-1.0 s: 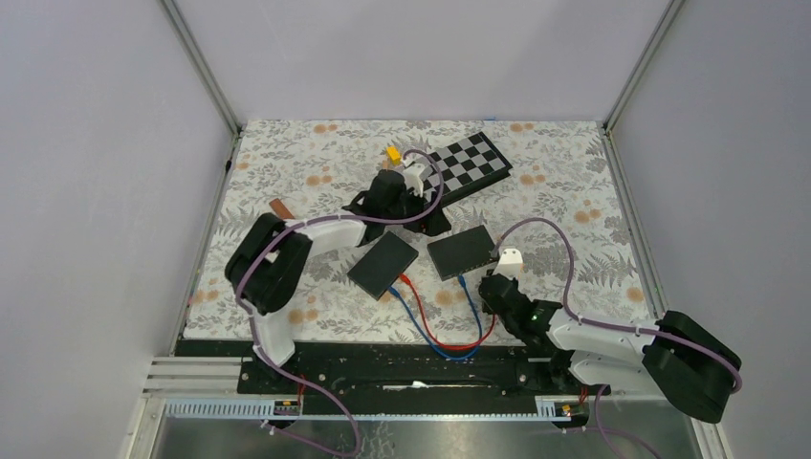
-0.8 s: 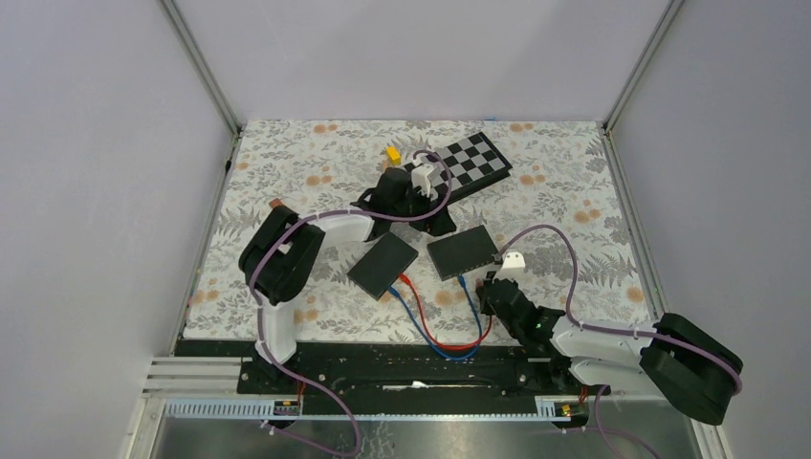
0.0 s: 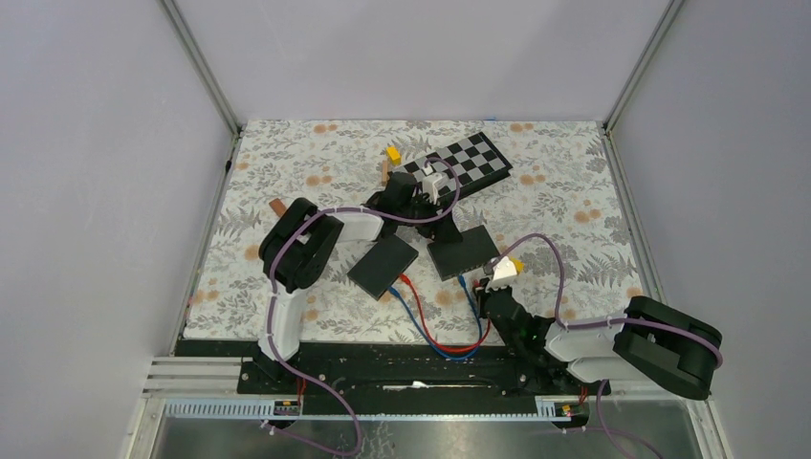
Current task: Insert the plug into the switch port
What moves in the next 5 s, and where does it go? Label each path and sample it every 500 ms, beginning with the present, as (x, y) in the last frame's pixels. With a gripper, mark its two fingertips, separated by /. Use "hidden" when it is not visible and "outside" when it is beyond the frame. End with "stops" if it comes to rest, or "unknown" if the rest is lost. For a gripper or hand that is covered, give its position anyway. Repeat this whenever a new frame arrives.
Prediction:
black network switch: (463, 251) (463, 251) (463, 251) (463, 250) (463, 249) (464, 247) (463, 246) (461, 240) (459, 234) stops
red cable with plug: (447, 316) (447, 315) (447, 314) (447, 313) (447, 313) (447, 312) (447, 309) (449, 303) (450, 298) stops
blue cable: (444, 323) (444, 323) (444, 323) (444, 322) (444, 322) (444, 320) (444, 318) (445, 312) (446, 307) stops
robot's right gripper: (477, 287)/(477, 287) (476, 282)/(476, 282) (473, 278)/(473, 278) (471, 276)/(471, 276) (471, 274)/(471, 274) (471, 271)/(471, 271) (472, 269)/(472, 269) (470, 260)/(470, 260) (472, 255)/(472, 255) (472, 250)/(472, 250) (471, 245)/(471, 245)

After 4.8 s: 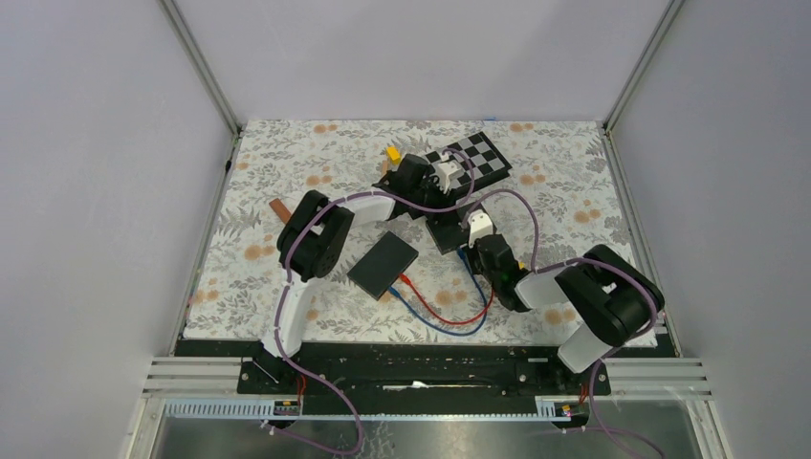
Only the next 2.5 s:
black network switch: (457, 228) (461, 229) (462, 232) (465, 234) (468, 236) (471, 238)
robot's left gripper: (455, 218)/(462, 226) (457, 218)/(463, 226) (458, 221)/(465, 230) (457, 229)/(466, 236) (441, 217)/(456, 223) (379, 182)/(408, 182)
robot's right gripper: (471, 247)/(471, 247) (474, 247)/(474, 247) (476, 252)/(479, 251) (483, 257)/(491, 255) (479, 248)/(493, 245) (459, 258)/(491, 255)

